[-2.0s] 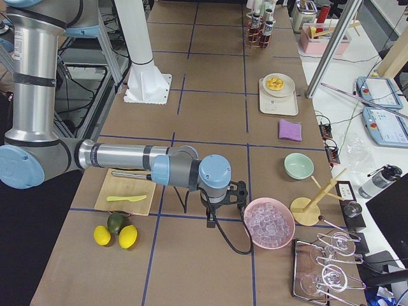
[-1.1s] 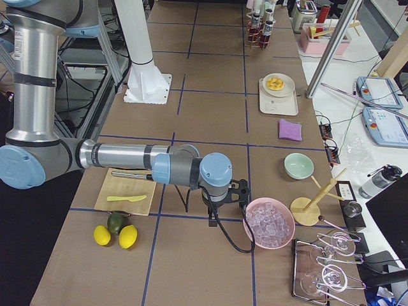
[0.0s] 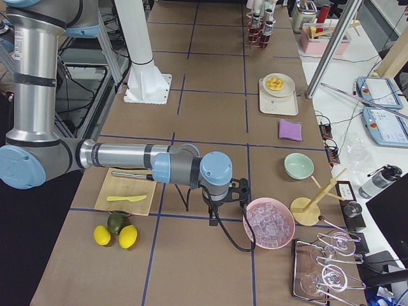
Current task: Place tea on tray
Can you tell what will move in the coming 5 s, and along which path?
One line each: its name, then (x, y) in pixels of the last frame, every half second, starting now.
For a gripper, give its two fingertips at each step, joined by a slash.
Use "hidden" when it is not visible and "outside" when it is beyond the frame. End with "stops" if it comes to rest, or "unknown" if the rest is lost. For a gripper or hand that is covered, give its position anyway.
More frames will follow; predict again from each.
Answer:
robot's left gripper: outside outside outside outside outside/(240, 2) outside/(249, 5) (256, 4)/(256, 10) (256, 9)/(256, 15) (257, 11)/(257, 16) stops
robot's right gripper: (214, 196)/(214, 220) (214, 195)/(214, 218) (215, 192)/(215, 216) (218, 189)/(219, 212) (220, 185)/(222, 209) stops

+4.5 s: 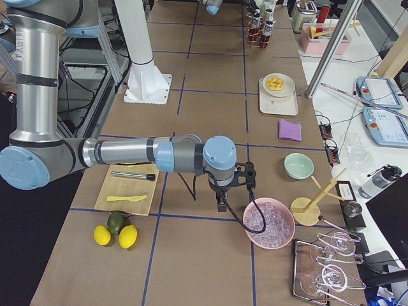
dark tea bottle with white cap: (254, 27) (255, 25) (255, 22) (256, 20) (252, 14) (248, 8) (244, 4) (238, 23) (232, 42) (230, 56) (230, 66)
robot's left gripper: (257, 12)/(257, 17) (258, 12)/(258, 16) (258, 12)/(258, 15) (259, 6)/(259, 8) outside outside outside (246, 0)/(246, 2) (237, 24)/(237, 27) (234, 45)/(234, 47) (234, 52)/(234, 55)

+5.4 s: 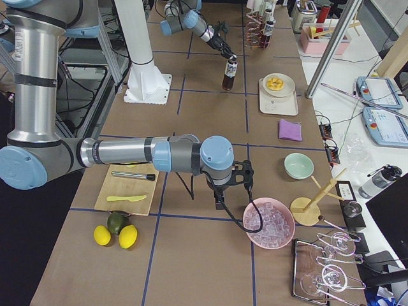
robot's left gripper: (234, 58)/(234, 60) (232, 60)/(233, 63) (232, 59)/(232, 64) (231, 55)/(231, 62) (232, 43)/(231, 49) (237, 28)/(236, 34) (230, 16)/(230, 23) (226, 5)/(225, 14) outside/(222, 5) stops
robot's right gripper: (219, 180)/(220, 203) (219, 180)/(220, 203) (219, 180)/(220, 203) (219, 180)/(220, 203) (221, 173)/(223, 197) (225, 160)/(228, 183) (238, 127)/(241, 147) (241, 94)/(242, 111) (235, 66)/(233, 80) (224, 54)/(223, 66) (230, 49)/(230, 59)

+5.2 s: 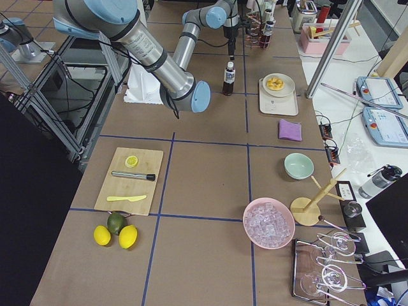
dark tea bottle with white cap: (229, 79) (229, 79) (229, 79) (229, 79) (229, 79) (231, 78) (235, 76) (238, 73) (249, 77) (264, 83) (279, 89)
robot's right gripper: (233, 51)/(232, 60) (231, 57)/(230, 66) (230, 60)/(229, 68) (230, 63)/(230, 70) (230, 65)/(229, 70) (230, 65)/(229, 70) (230, 65)/(229, 68) (234, 59)/(233, 62) (251, 60)/(251, 64) (277, 71)/(277, 74) (286, 76)/(287, 80)

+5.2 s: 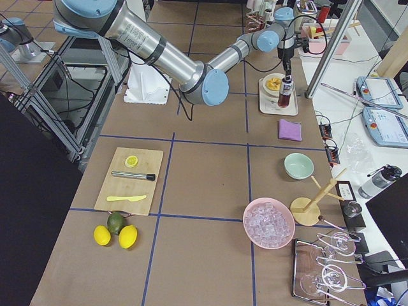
robot's right gripper: (286, 76)/(287, 80) (285, 77)/(286, 81) (283, 78)/(284, 83) (283, 72)/(285, 82) (274, 64)/(276, 76) (252, 77)/(256, 89) (240, 108)/(247, 124) (230, 162)/(238, 184) (203, 209)/(207, 234) (209, 211)/(209, 237) (214, 203)/(214, 227)

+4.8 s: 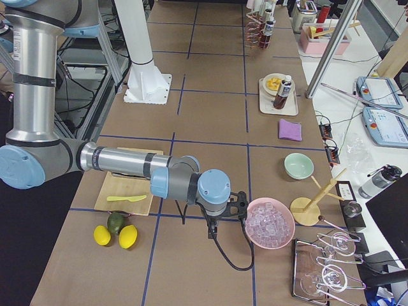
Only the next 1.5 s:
robot's right gripper: (212, 206)/(212, 231) (215, 198)/(216, 222) stops

